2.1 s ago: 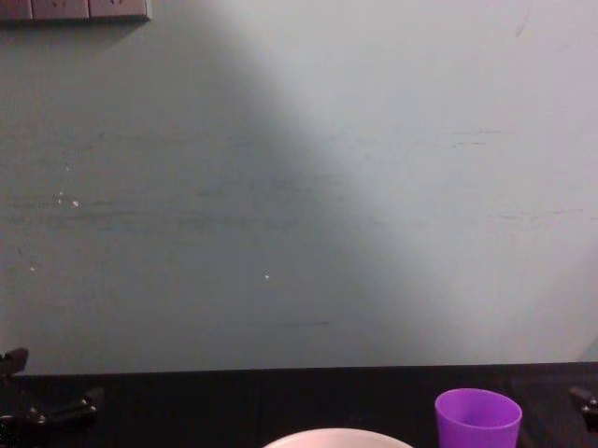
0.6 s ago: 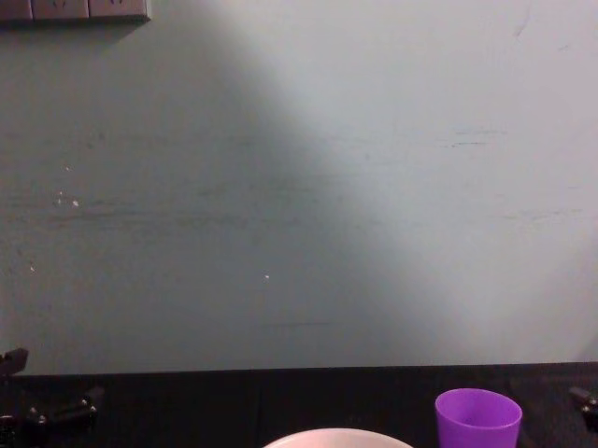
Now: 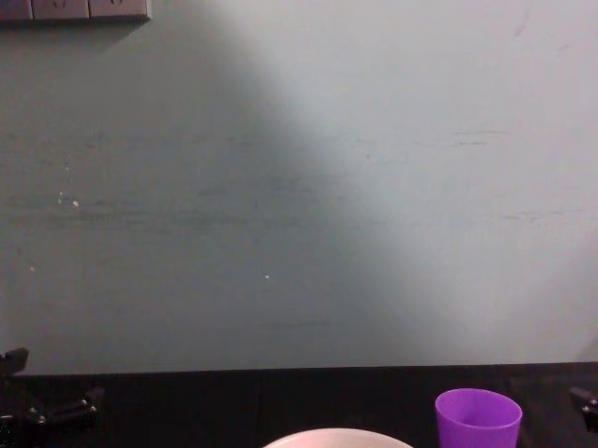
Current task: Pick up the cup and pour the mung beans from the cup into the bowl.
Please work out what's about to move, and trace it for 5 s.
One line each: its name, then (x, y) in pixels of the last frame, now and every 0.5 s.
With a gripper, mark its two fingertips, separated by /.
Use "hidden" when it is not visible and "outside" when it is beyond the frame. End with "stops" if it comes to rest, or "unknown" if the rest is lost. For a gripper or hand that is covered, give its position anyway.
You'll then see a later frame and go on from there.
purple plastic cup: (477, 446) (477, 446) (477, 446) (477, 446) (477, 446) (477, 446) (477, 446) (478, 443) (479, 437) (490, 397) (497, 375)
right gripper: (596, 422)/(572, 395) (596, 422)/(571, 395) (596, 432)/(580, 406) (596, 442)/(588, 418) (565, 446)/(570, 424) (493, 446)/(528, 423) (450, 446)/(507, 421) (441, 442)/(502, 416) (445, 434)/(505, 412) (454, 392)/(518, 371) (461, 368)/(526, 348)

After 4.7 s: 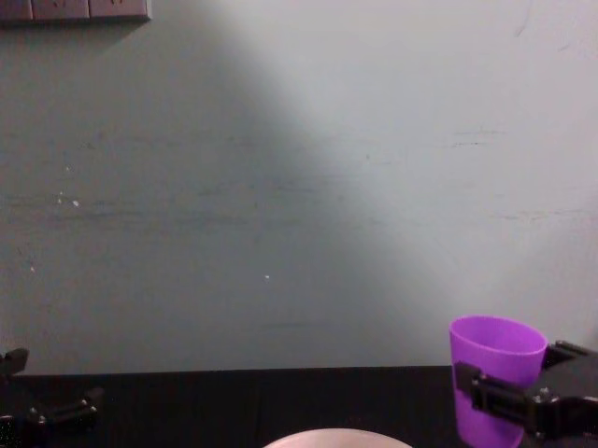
purple plastic cup: (494, 382) (499, 371) (504, 360) stops
right gripper: (458, 375)/(523, 355) (462, 364)/(528, 343) (467, 352)/(533, 332) stops

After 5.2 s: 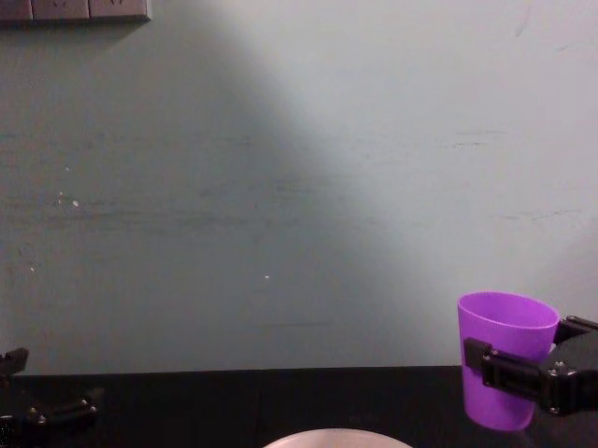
purple plastic cup: (504, 360) (488, 349) (465, 359) (443, 368) (420, 378) (408, 383) (396, 389) (383, 394) (377, 392) (375, 387) (377, 385)
mung beans: hidden hidden hidden hidden hidden hidden hidden (379, 420) (368, 426) (363, 423) (363, 424)
right gripper: (467, 351)/(533, 331) (450, 351)/(517, 315) (433, 373)/(477, 323) (415, 395)/(438, 331) (397, 417)/(398, 340) (387, 425)/(383, 345) (377, 433)/(369, 350) (367, 441)/(354, 355) (363, 440)/(347, 355) (362, 436)/(343, 351) (363, 435)/(344, 350)

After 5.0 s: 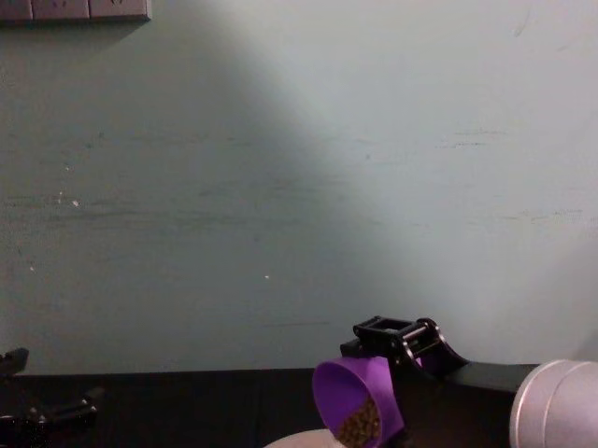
purple plastic cup: (377, 385) (376, 384) (383, 387) (389, 392) (390, 395) (390, 396) (388, 395) (385, 393) (384, 392) (382, 396) (396, 364)
mung beans: (363, 424) (363, 423) (370, 427) (374, 432) (375, 436) (375, 438) (373, 439) hidden hidden hidden hidden
right gripper: (363, 435)/(344, 350) (363, 433)/(342, 348) (371, 437)/(349, 352) (376, 443)/(353, 359) (377, 445)/(352, 363) (376, 445)/(350, 364) (375, 444)/(347, 365) (375, 439)/(338, 370) (380, 430)/(335, 374) (381, 428)/(334, 380) (386, 406)/(351, 336)

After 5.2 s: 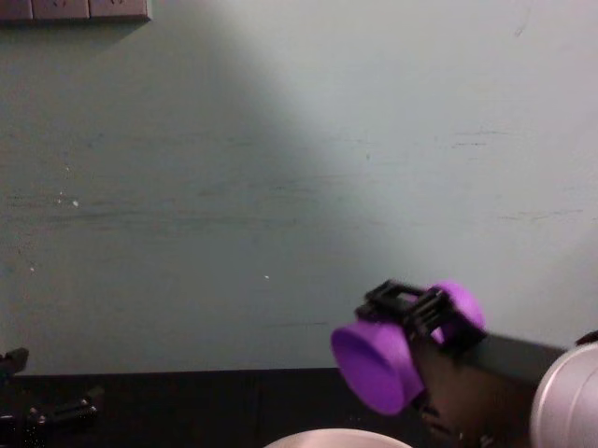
purple plastic cup: (404, 347) (454, 321) (500, 324) (501, 330) (502, 336) (502, 356) (502, 398) (489, 417) (481, 430) (480, 438) (478, 445)
right gripper: (389, 395)/(360, 314) (435, 359)/(445, 278) (468, 350)/(517, 291) (467, 348)/(523, 296) (467, 346)/(529, 301) (467, 358)/(532, 323) (468, 391)/(531, 371) (456, 405)/(516, 388) (448, 423)/(509, 404) (451, 392)/(518, 373) (454, 361)/(527, 342)

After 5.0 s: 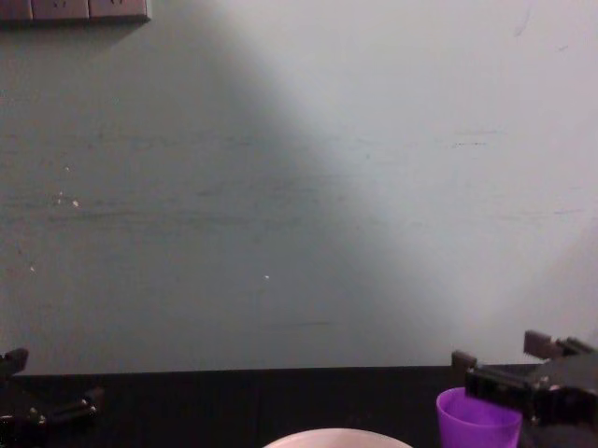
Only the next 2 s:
right gripper: (454, 361)/(527, 342) (525, 341)/(572, 323) (572, 396)/(559, 373) (574, 413)/(562, 390) (574, 413)/(562, 390)

